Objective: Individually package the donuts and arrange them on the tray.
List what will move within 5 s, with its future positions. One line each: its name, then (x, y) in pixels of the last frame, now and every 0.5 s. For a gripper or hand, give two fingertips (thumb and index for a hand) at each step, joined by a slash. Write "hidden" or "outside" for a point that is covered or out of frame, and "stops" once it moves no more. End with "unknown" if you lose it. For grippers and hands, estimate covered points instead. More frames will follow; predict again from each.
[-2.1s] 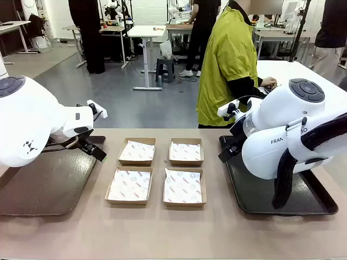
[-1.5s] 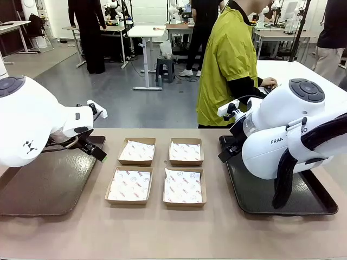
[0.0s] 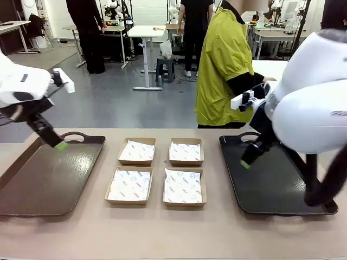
yellow frosted donut: hidden hidden hidden (220, 84) (178, 83) (160, 84) (156, 90) (145, 94) (143, 96) (143, 96) (151, 93)
chocolate frosted donut: hidden hidden hidden (235, 82) (198, 84) (181, 86) (179, 94) (171, 96) (169, 97) (168, 97) (175, 95)
purple sprinkled donut: hidden hidden hidden (233, 91) (182, 91) (156, 92) (149, 99) (140, 104) (139, 107) (140, 108) (147, 104)
red frosted donut: hidden hidden hidden (250, 88) (204, 92) (180, 94) (177, 103) (172, 106) (170, 108) (170, 109) (176, 105)
small black serving tray: hidden hidden hidden (236, 89) (192, 91) (168, 93) (164, 101) (156, 105) (154, 106) (155, 107) (161, 104)
hand on the left: outside outside outside (211, 89)/(207, 93) (162, 86)/(158, 88) (140, 86)/(136, 89) (133, 92)/(129, 94) (120, 95)/(115, 99) (118, 98)/(114, 102) (118, 99)/(114, 104) (126, 96)/(122, 100)
hand on the right: (271, 82)/(275, 82) (268, 82)/(274, 81) (266, 81)/(272, 81) (251, 83)/(256, 83) (214, 89)/(220, 90) (199, 93)/(204, 95) (199, 101)/(205, 104) (194, 103)/(200, 106) (192, 103)/(197, 106) (192, 103)/(196, 105) (197, 100)/(202, 102)
robot's left gripper: (65, 147)/(51, 129) (46, 153)/(34, 134) (43, 142)/(33, 139) (15, 114)/(20, 137) outside outside stops
robot's right gripper: (261, 148)/(242, 163) (280, 156)/(261, 174) (282, 155)/(266, 156) (307, 155)/(311, 136) (328, 169)/(335, 147) (336, 168)/(344, 147) stops

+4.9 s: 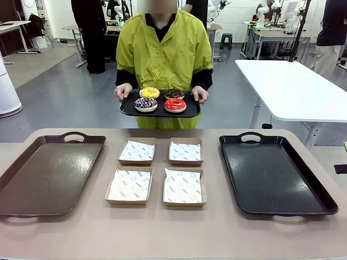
yellow frosted donut: (150, 93) (155, 92) (156, 92) stops
chocolate frosted donut: (174, 95) (179, 94) (180, 93) stops
purple sprinkled donut: (146, 105) (152, 103) (153, 102) stops
red frosted donut: (175, 106) (180, 105) (181, 103) stops
small black serving tray: (160, 104) (165, 102) (166, 102) (168, 101) stops
hand on the left: (125, 96)/(121, 101) (131, 95)/(127, 99) (132, 94)/(128, 98) (134, 94)/(130, 98) stops
robot's left gripper: outside outside (74, 87)/(55, 104) (113, 126)/(89, 131) (124, 138)/(101, 139) (130, 142)/(108, 143) (129, 141)/(107, 141) (130, 144)/(108, 143) (127, 148)/(121, 148) (124, 149)/(123, 148) (124, 149)/(123, 149)

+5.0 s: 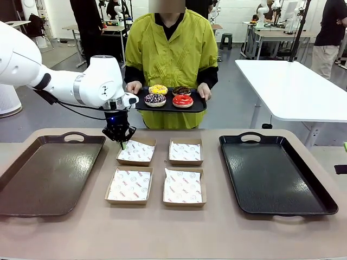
paper-lined cardboard box: (137, 152) (137, 149) (131, 128) (129, 126) (129, 127) (129, 127) (129, 128) (129, 128) (129, 128) (129, 128) (102, 127)
yellow frosted donut: (158, 90) (158, 90) (158, 89) (159, 91) (159, 88) (153, 91) (141, 113) (132, 130) (132, 130) (133, 130) (108, 130)
chocolate frosted donut: (182, 92) (181, 92) (182, 90) (183, 92) (183, 94) (184, 95) (184, 95) (183, 95) (179, 96) (175, 96) (176, 95)
purple sprinkled donut: (155, 100) (154, 101) (155, 100) (157, 102) (157, 104) (158, 106) (159, 107) (158, 108) (154, 106) (149, 105) (150, 105)
red frosted donut: (183, 101) (182, 102) (183, 101) (185, 102) (186, 105) (187, 106) (188, 107) (187, 107) (183, 106) (178, 105) (179, 104)
small black serving tray: (169, 100) (168, 100) (169, 99) (171, 101) (171, 103) (172, 104) (173, 105) (173, 105) (168, 104) (163, 104) (164, 104)
hand on the left: (136, 93)/(132, 96) (136, 92)/(131, 96) (136, 92)/(131, 95) (150, 88)/(145, 92) (166, 85)/(163, 88) (161, 87)/(156, 90) (153, 105)/(148, 109) (145, 117)/(139, 121) (137, 109)/(132, 111) (128, 100)/(124, 101) (129, 100)/(125, 102)
robot's left gripper: (124, 149)/(123, 149) (123, 145)/(123, 145) (114, 124)/(114, 124) (113, 121)/(113, 121) (113, 121)/(113, 121) (113, 121)/(113, 121) (113, 121)/(113, 121) (113, 121)/(113, 121) (113, 121)/(113, 121) (113, 121)/(113, 121) (92, 118)/(92, 118)
robot's right gripper: (336, 169)/(344, 148) (336, 169)/(344, 148) (336, 170)/(344, 148) (336, 170)/(344, 148) (336, 170)/(344, 148) (336, 170)/(344, 148) (336, 170)/(344, 148) (336, 170)/(344, 148) (336, 170)/(344, 148) (335, 169)/(343, 147) (299, 134)/(290, 111)

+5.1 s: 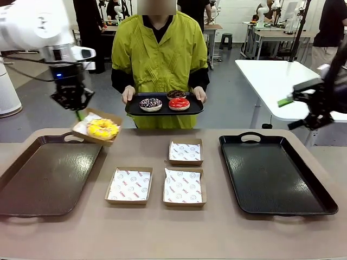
paper-lined cardboard box: (97, 127) (63, 151) (57, 157) (57, 156) (58, 153) (64, 147) (70, 144) (74, 142) (76, 143) (78, 144) (79, 145)
yellow frosted donut: (102, 129) (69, 154) (65, 160) (64, 160) (64, 156) (70, 150) (75, 146) (79, 144) (81, 145) (83, 146) (83, 147)
chocolate frosted donut: (177, 95) (181, 94) (183, 94) stops
purple sprinkled donut: (151, 105) (154, 102) (156, 102) stops
red frosted donut: (179, 104) (182, 103) (185, 103) stops
small black serving tray: (164, 104) (168, 102) (170, 102) stops
hand on the left: (130, 100)/(125, 102) (133, 97)/(130, 100) (136, 95)/(132, 98) stops
hand on the right: (199, 99)/(203, 101) (203, 98)/(207, 101) (206, 99)/(209, 102) (207, 98)/(210, 101) (207, 97)/(210, 100) (207, 97)/(210, 100) outside outside outside outside outside
robot's left gripper: (83, 120)/(82, 120) (44, 146)/(44, 146) (39, 151)/(39, 151) (39, 151)/(39, 151) (39, 147)/(39, 147) (49, 140)/(48, 140) (55, 138)/(55, 138) (58, 136)/(58, 136) (59, 138)/(59, 138) (62, 140)/(62, 140) (74, 137)/(57, 137)
robot's right gripper: (289, 128)/(278, 106) (256, 129)/(237, 115) (250, 130)/(231, 117) (250, 130)/(231, 117) (230, 130)/(208, 123) (217, 134)/(194, 130) (208, 144)/(187, 141) (209, 146)/(188, 143) (209, 147)/(188, 144) (210, 152)/(188, 150) (206, 154)/(194, 153)

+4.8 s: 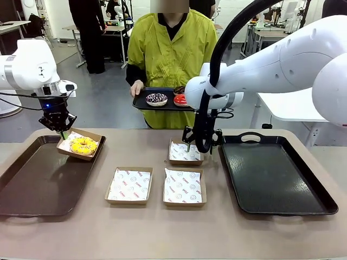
paper-lined cardboard box: (186, 152) (186, 152) (187, 152) (188, 143) (190, 135) (191, 127) (191, 125) stops
chocolate frosted donut: (183, 92) (182, 92) (182, 92) (182, 91) (181, 91) (181, 90) (179, 85) (177, 81) (180, 92) (186, 114) (188, 123)
purple sprinkled donut: (157, 99) (156, 100) (156, 100) (156, 100) (155, 99) (155, 99) (154, 100) (152, 101) (152, 103) (154, 106) (151, 106)
small black serving tray: (170, 99) (170, 100) (170, 100) (169, 100) (169, 99) (169, 99) (167, 99) (166, 100) (166, 102) (168, 104) (166, 105)
hand on the left: (137, 94)/(133, 96) (137, 94)/(133, 97) (137, 94)/(133, 97) (136, 91)/(130, 96) (134, 88)/(128, 95) (133, 84)/(126, 94) (153, 83)/(151, 88) (173, 82)/(176, 82) (187, 93)/(189, 94) (198, 112)/(194, 118) (182, 115)/(177, 121)
robot's left gripper: (66, 139)/(63, 139) (71, 138)/(62, 138) (76, 136)/(57, 137) (77, 135)/(55, 136) (65, 133)/(44, 141) (15, 137)/(4, 156) outside stops
robot's right gripper: (208, 154)/(191, 152) (202, 154)/(198, 154) (201, 154)/(200, 154) (200, 154)/(200, 153) (202, 139)/(201, 139) (208, 126)/(208, 126) (207, 123)/(207, 123) stops

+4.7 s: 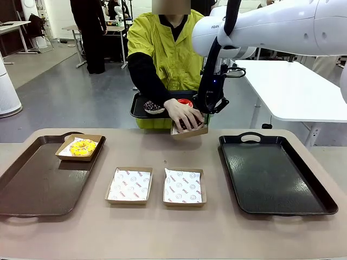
paper-lined cardboard box: (190, 124) (190, 124) (189, 125) (207, 123) (236, 122) (247, 128) (245, 141) (244, 143) stops
chocolate frosted donut: (189, 122) (188, 123) (188, 123) (204, 123) (231, 122) (241, 129) (240, 141) (239, 144) stops
purple sprinkled donut: (154, 107) (149, 106) (144, 105) (142, 105) (142, 104) (145, 104) (152, 103) (155, 102) stops
red frosted donut: (183, 105) (178, 105) (173, 105) (170, 105) (170, 105) (174, 105) (180, 105) (183, 104) stops
small black serving tray: (169, 105) (164, 105) (159, 105) (157, 104) (156, 104) (160, 104) (166, 104) (169, 103) stops
hand on the left: (202, 120)/(196, 127) (169, 112)/(164, 117) (136, 103)/(132, 107) (122, 100)/(119, 103) (121, 100)/(118, 102) (125, 99)/(121, 102) (132, 98)/(128, 100) (135, 97)/(131, 100) stops
hand on the right: outside outside (192, 101)/(197, 103) (192, 101)/(196, 104) (192, 101)/(196, 104) (195, 101)/(200, 105) (202, 102)/(206, 105) (205, 101)/(209, 105) stops
robot's left gripper: outside outside outside outside (4, 127)/outside (51, 135)/(30, 148) (86, 154)/(60, 159) (103, 161)/(78, 162) (116, 178)/(90, 177) (117, 179)/(91, 178) (117, 180)/(91, 179)
robot's right gripper: (207, 123)/(206, 122) (207, 123)/(206, 122) (207, 123)/(206, 122) (207, 122)/(207, 122) (244, 117)/(243, 117) (272, 125)/(272, 125) (261, 140)/(261, 140) (258, 142)/(258, 142) stops

